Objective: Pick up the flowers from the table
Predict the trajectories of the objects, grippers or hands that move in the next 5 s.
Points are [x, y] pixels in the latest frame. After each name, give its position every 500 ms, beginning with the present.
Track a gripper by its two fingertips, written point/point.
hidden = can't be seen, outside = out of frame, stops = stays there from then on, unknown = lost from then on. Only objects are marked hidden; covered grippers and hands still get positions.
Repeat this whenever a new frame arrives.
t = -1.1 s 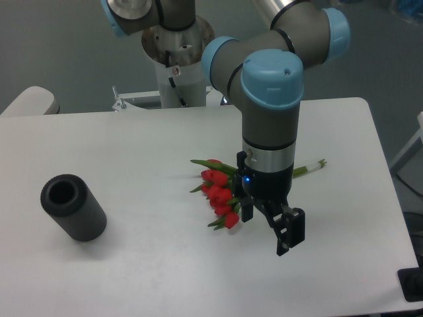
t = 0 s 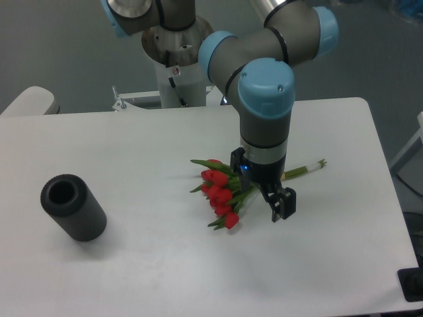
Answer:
red tulip bouquet: [239, 188] [239, 188] [239, 188] [239, 189] [240, 189] [240, 190] [241, 190] [240, 193] [229, 204] [219, 216] [210, 225]
gripper: [275, 218]/[246, 190] [267, 196]/[241, 170] [273, 185]/[251, 157] [268, 190]/[248, 163] [261, 192]/[241, 166] [256, 195]/[238, 169] [252, 191]/[246, 182] [259, 193]/[253, 184] [246, 219]/[238, 209] [225, 239]/[214, 228] [230, 238]/[219, 227]

